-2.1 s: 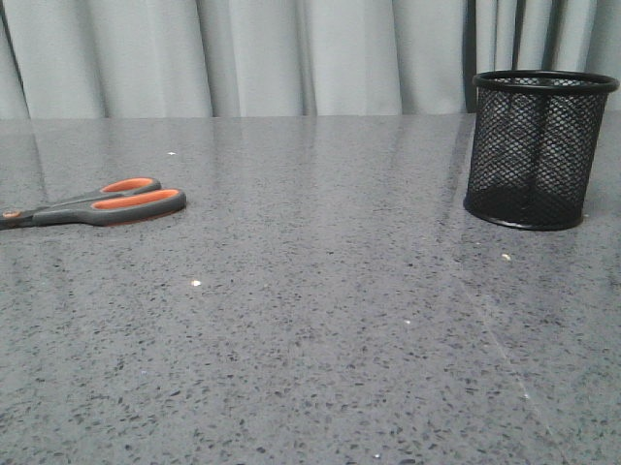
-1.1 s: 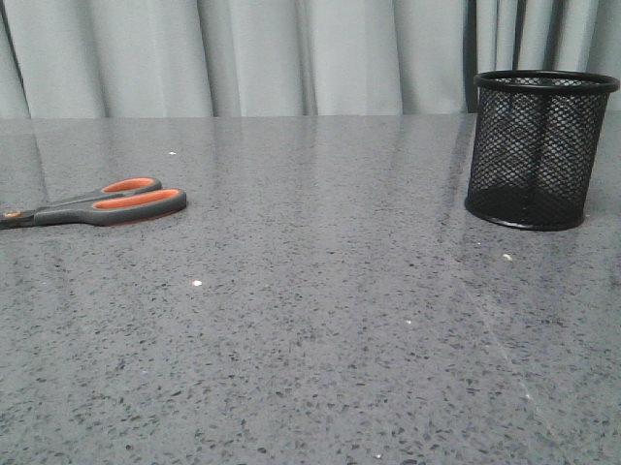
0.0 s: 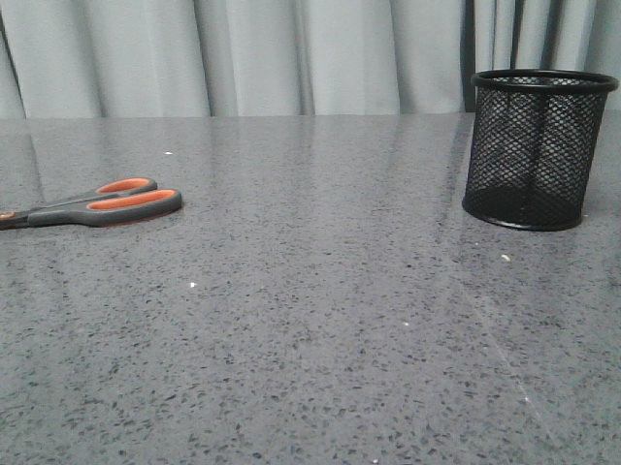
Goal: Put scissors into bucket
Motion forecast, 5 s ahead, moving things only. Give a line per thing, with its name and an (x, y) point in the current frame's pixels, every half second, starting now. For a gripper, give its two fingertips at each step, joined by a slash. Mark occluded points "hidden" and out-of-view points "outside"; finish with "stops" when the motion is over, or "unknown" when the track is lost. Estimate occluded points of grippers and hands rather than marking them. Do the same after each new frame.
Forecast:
grey and orange scissors: (64, 209) (64, 209) (64, 209) (64, 209) (64, 209) (64, 209) (64, 209) (73, 210) (82, 193) (83, 146) hidden
robot's left gripper: outside outside (35, 103)/(29, 143) (44, 137)/(30, 177) (5, 178)/outside (38, 182)/(28, 207) (57, 195)/(46, 220) (63, 208)/(57, 221) (65, 205)/(61, 216) (63, 143)/(60, 154) outside

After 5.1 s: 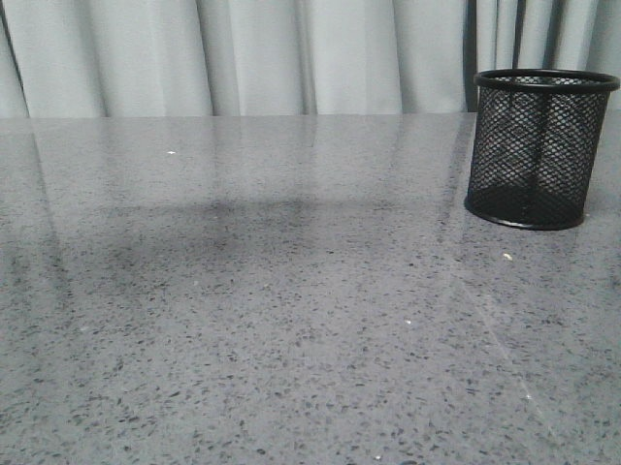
grey and orange scissors: hidden hidden hidden hidden hidden (557, 12) (554, 45) (564, 78) (589, 96) (582, 98) (582, 98)

